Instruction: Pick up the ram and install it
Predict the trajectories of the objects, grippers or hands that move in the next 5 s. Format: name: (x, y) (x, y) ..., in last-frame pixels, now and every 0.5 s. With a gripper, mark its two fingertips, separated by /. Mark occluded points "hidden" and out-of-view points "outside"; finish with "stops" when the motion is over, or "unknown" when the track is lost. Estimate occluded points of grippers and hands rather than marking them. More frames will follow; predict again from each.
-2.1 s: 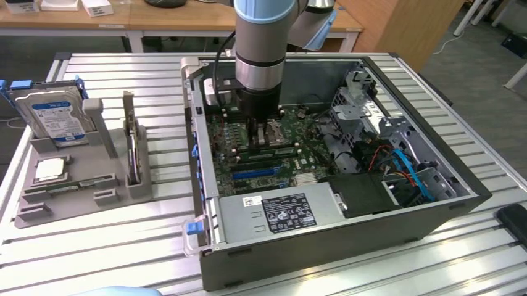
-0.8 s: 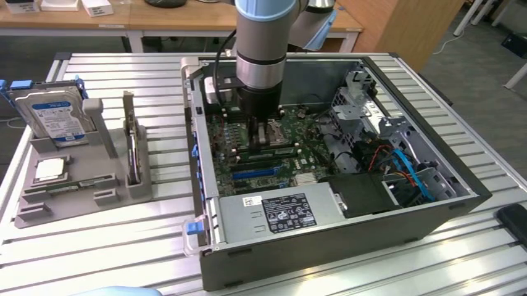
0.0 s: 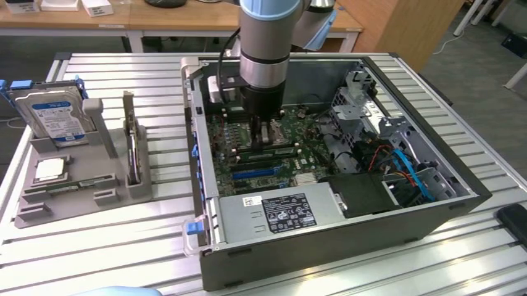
gripper: (256, 151)/(256, 151) (259, 150)/(259, 150) (264, 149)/(264, 149) (269, 148)/(269, 148) (272, 147)/(272, 148) (274, 147)/(274, 147) (274, 145)/(274, 145) (275, 143)/(275, 144) (276, 142)/(276, 142) (276, 139)/(276, 139) (277, 134)/(277, 134)

